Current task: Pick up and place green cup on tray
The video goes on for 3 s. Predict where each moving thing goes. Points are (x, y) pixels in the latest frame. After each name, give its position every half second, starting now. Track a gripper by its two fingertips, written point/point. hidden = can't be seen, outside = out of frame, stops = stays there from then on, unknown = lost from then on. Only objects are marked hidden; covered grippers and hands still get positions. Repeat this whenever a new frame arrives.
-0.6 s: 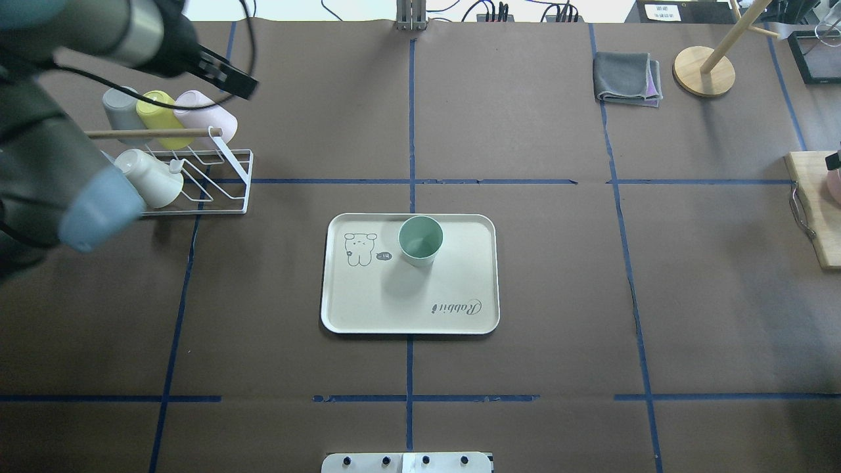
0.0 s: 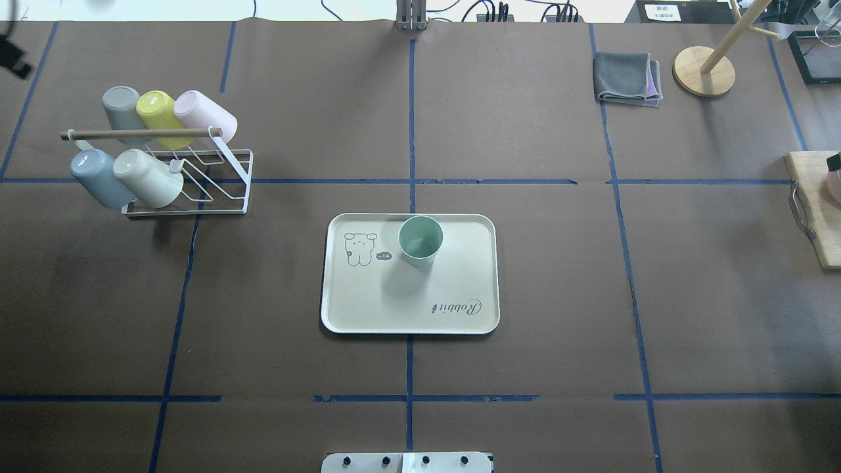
robot's left gripper: outside/(27, 73) outside outside outside outside outside outside
robot's right gripper: (831, 165)/outside outside outside outside outside outside outside

